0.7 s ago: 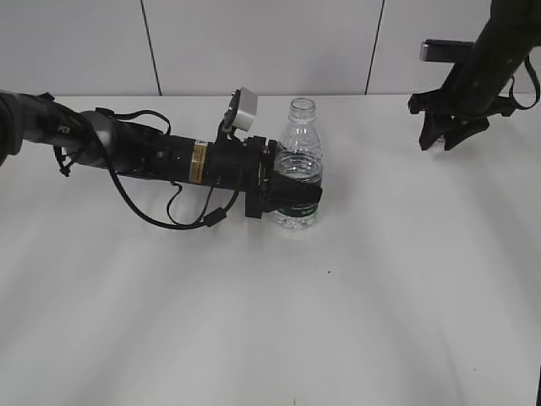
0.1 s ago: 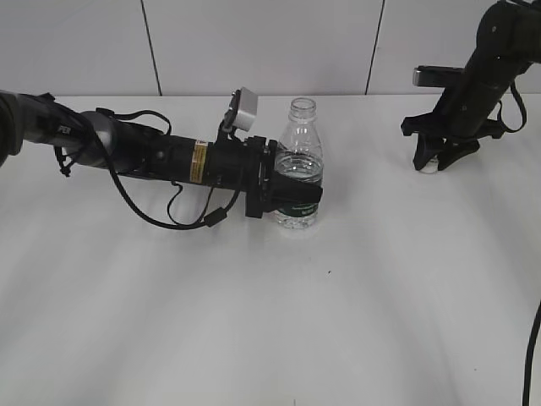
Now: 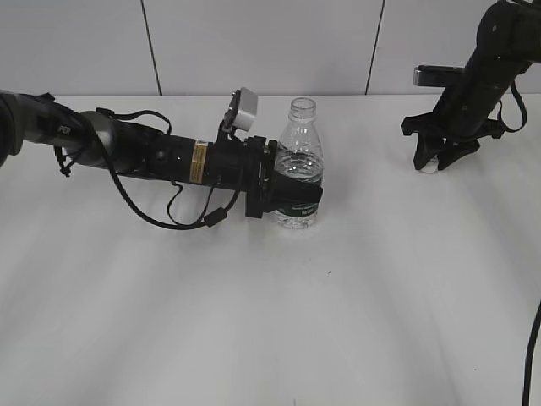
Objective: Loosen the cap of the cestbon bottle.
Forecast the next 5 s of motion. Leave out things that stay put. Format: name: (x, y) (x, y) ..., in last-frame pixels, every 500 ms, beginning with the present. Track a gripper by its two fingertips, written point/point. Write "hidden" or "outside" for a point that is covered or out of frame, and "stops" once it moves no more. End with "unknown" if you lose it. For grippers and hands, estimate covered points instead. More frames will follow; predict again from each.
robot's left gripper: (319, 176)/(321, 193) (319, 176)/(321, 193) (318, 173)/(321, 191) (314, 179)/(318, 202) (321, 132)/(324, 159) (317, 70)/(316, 104) outside outside/(84, 7) (62, 74)/(100, 72) (44, 88)/(84, 82) (17, 135)/(61, 137)
robot's right gripper: (417, 167)/(434, 166) (411, 164)/(445, 164) (422, 83)/(458, 82) (424, 56)/(461, 56) (424, 54)/(461, 54) (431, 19)/(469, 20) outside stops

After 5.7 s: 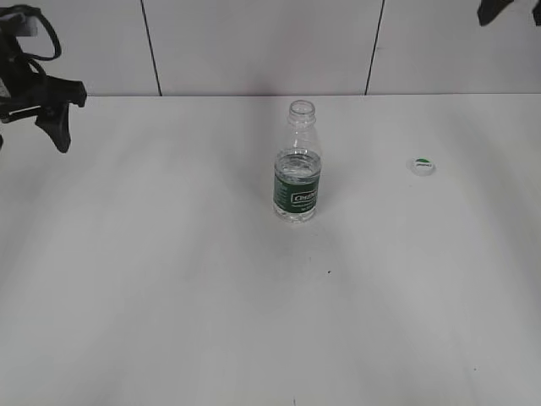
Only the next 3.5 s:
robot's left gripper: (14, 140)/(61, 139) outside/(32, 132) outside outside stops
robot's right gripper: (484, 17)/(528, 16) outside outside outside stops

